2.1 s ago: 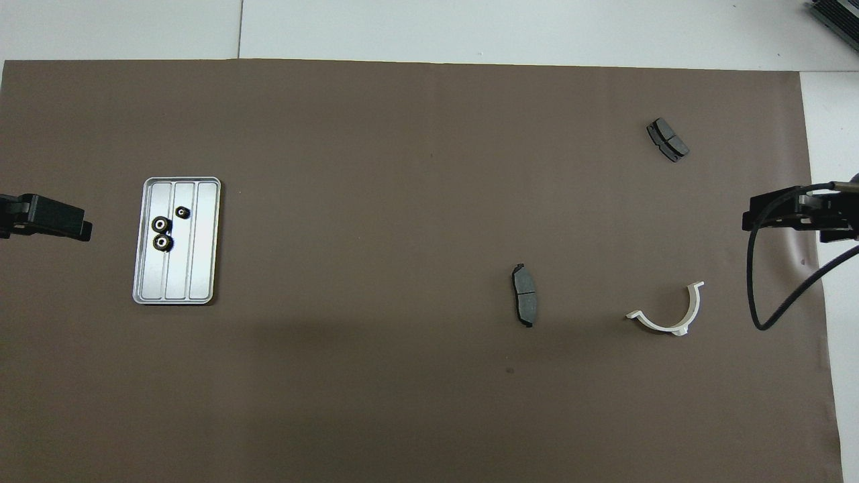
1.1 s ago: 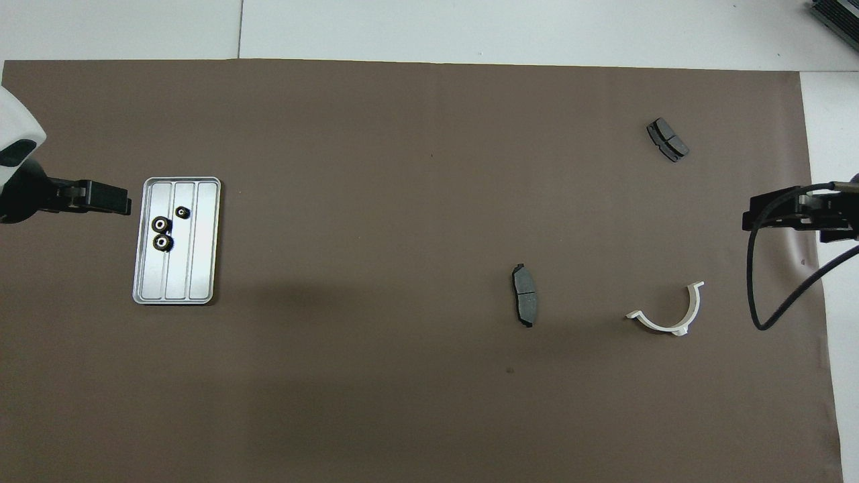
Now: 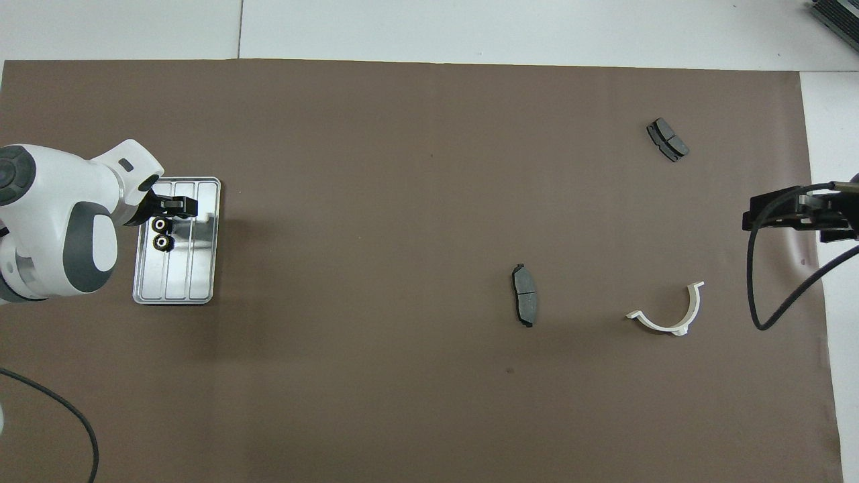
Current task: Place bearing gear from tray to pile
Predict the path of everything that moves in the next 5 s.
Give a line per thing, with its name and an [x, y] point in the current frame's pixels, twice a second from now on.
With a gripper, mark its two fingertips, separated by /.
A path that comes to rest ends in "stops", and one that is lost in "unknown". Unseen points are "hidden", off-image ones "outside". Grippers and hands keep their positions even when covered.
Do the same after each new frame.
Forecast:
small black bearing gear: [183, 212] [183, 212] [182, 211] [195, 204] [327, 225] hidden [412, 260] [412, 260] hidden hidden hidden
robot's left gripper: [190, 209]/[153, 209] [196, 204]/[161, 204] [188, 205]/[176, 205] [196, 192]/[184, 192] [324, 218]/[312, 219] [400, 245]/[389, 246] [421, 241]/[386, 244] [323, 205]/[272, 211] [208, 194]/[155, 195] [175, 209]/[124, 213] [178, 219]/[145, 224]
robot's right gripper: [823, 232]/[749, 221] [823, 232]/[749, 221] [823, 232]/[749, 221] [823, 232]/[749, 221] [823, 232]/[749, 221] [813, 232]/[741, 222] [723, 216]/[661, 211] [568, 216]/[515, 213] [459, 249]/[410, 248] [440, 267]/[394, 269] [440, 260]/[396, 264]

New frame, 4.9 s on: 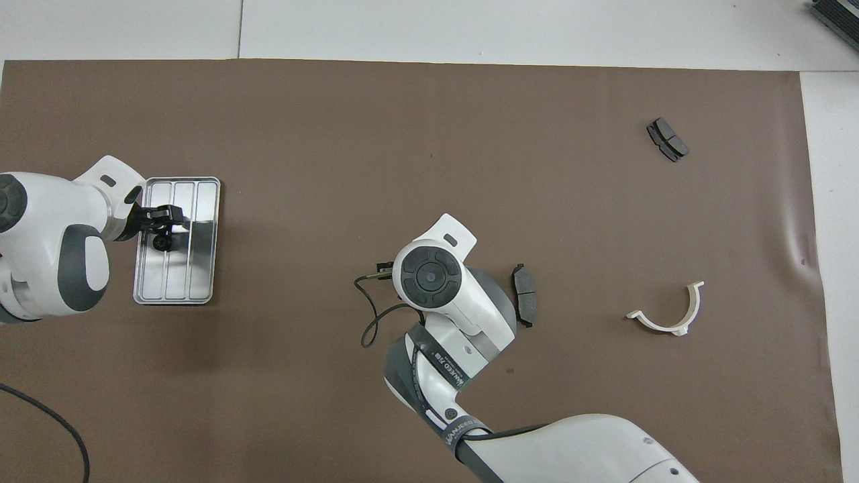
larger black bearing gear: [161, 224] [165, 224] [166, 212] [249, 211] [342, 227] hidden [421, 276] stops
robot's left gripper: [175, 217]/[140, 223] [175, 219]/[152, 223] [173, 208]/[155, 210] [255, 207]/[237, 209] [339, 223]/[322, 225] [416, 257]/[399, 258] [435, 256]/[388, 256] [332, 224]/[282, 230] [218, 217]/[168, 221] [182, 235]/[133, 238] [184, 242]/[137, 245]
robot's right gripper: [441, 262]/[396, 266] [436, 260]/[396, 263] [432, 260]/[395, 263] [417, 256]/[405, 257] [465, 222]/[453, 221] [602, 181]/[589, 180] [636, 193]/[624, 192] [647, 203]/[636, 203] [641, 181]/[629, 180] [626, 170]/[607, 168] [601, 178]/[554, 178]

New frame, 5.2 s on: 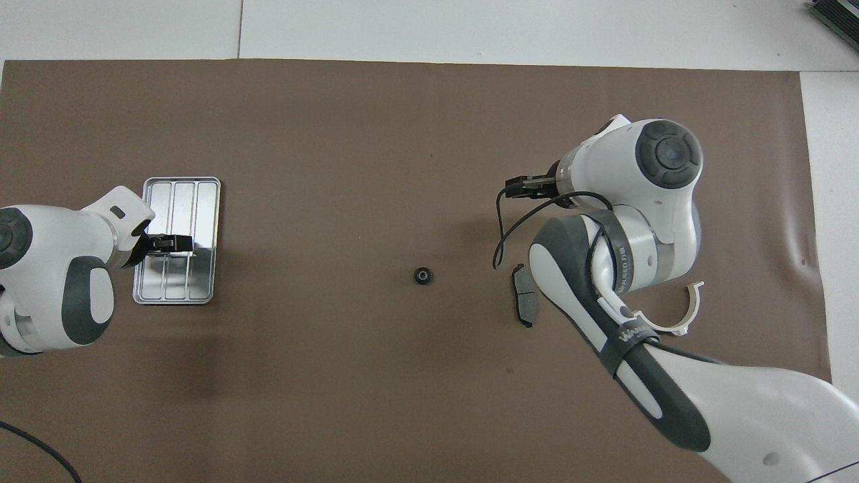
larger black bearing gear: [421, 276] [421, 276] hidden hidden hidden hidden hidden [663, 205] [652, 205] [652, 205] hidden
larger black bearing gear: [162, 243] [162, 243] [162, 243] [160, 239] [181, 227] [294, 239] hidden hidden [420, 266] stops
robot's left gripper: [184, 242]/[140, 245] [179, 241]/[148, 243] [177, 235]/[148, 237] [166, 230]/[148, 232] [184, 219]/[166, 220] [297, 231]/[280, 233] [401, 253]/[384, 254] [444, 255]/[410, 257] [394, 236]/[346, 240] [285, 235]/[232, 237] [185, 208]/[123, 209]
robot's right gripper: [565, 189]/[517, 191] [462, 250]/[413, 251] [449, 269]/[403, 272] [445, 270]/[408, 273] [435, 270]/[418, 271] [481, 236]/[463, 236] [625, 198]/[606, 198] [673, 201]/[656, 201] [664, 201]/[647, 201] [667, 187]/[621, 188] [579, 198]/[528, 201]

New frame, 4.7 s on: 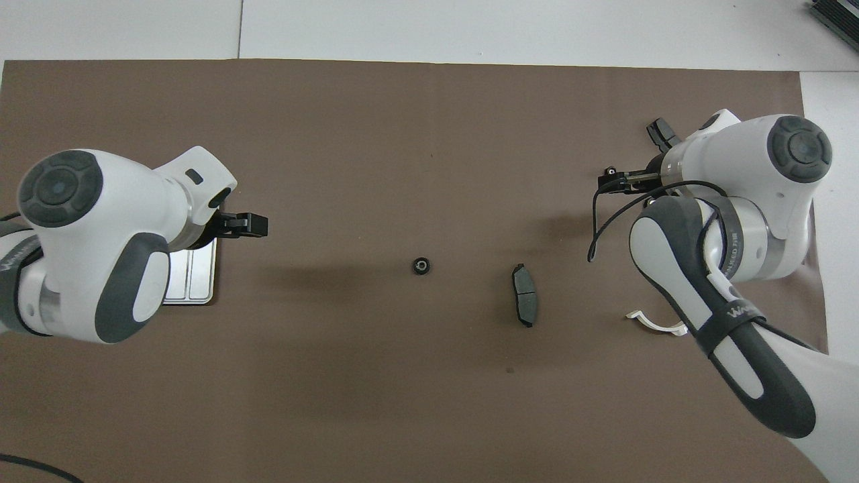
larger black bearing gear: [420, 266] [420, 266] hidden hidden hidden hidden hidden hidden [609, 221] [617, 237] [619, 241]
robot's left gripper: [252, 227]/[197, 229] [151, 199]/[85, 200] [71, 190]/outside [88, 221]/[14, 219] stops
robot's right gripper: [651, 184]/[603, 187] [543, 212]/[492, 214] [465, 252]/[416, 254] [445, 260]/[399, 264] [440, 260]/[403, 264] [435, 260]/[412, 263] [450, 244]/[432, 245] [557, 205]/[538, 205] [630, 214]/[612, 215] [629, 231]/[611, 232] [637, 233]/[606, 234]

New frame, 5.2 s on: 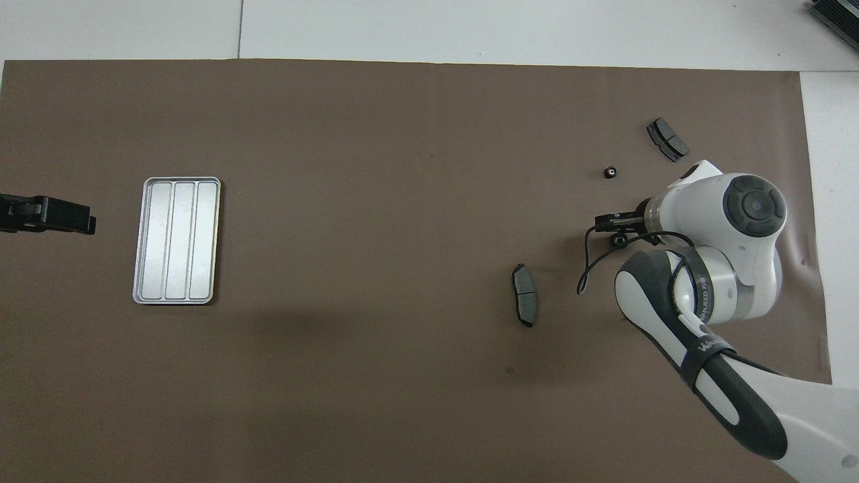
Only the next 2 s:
robot's right gripper: [646, 222]/[605, 223] [705, 187]/[650, 186] [811, 214]/[740, 207] [851, 244]/[773, 234] [851, 249]/[773, 243]

